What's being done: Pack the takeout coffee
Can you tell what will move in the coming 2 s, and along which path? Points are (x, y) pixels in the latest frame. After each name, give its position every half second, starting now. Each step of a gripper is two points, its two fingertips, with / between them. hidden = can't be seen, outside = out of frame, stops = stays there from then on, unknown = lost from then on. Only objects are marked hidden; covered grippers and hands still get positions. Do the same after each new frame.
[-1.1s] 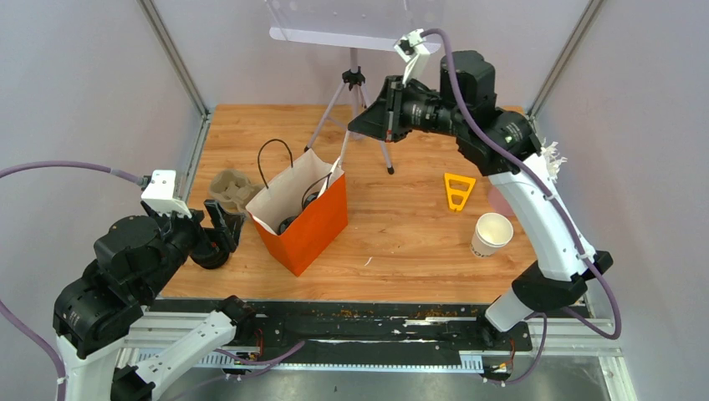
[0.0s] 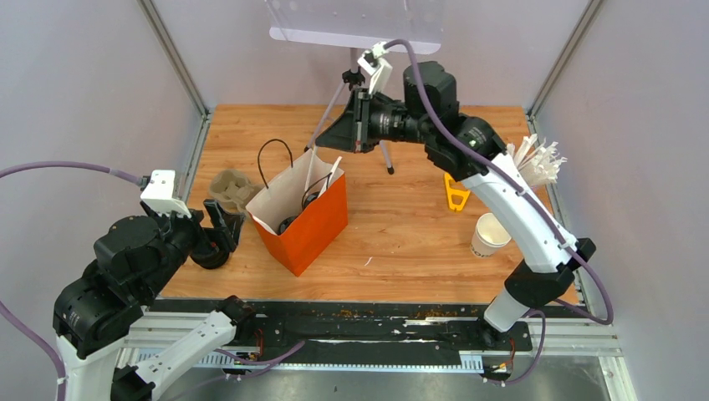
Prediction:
white wrapped straw: (309, 173) (326, 179) (332, 178) stops
robot's left gripper: (206, 212)/(243, 213) (204, 213)/(242, 214) (201, 199)/(240, 200) (220, 182)/(256, 183) (225, 185)/(261, 186)
robot's right gripper: (318, 140)/(318, 140) (317, 157)/(327, 159) (374, 136)/(404, 133) (429, 167)/(464, 161) (446, 162)/(484, 164)

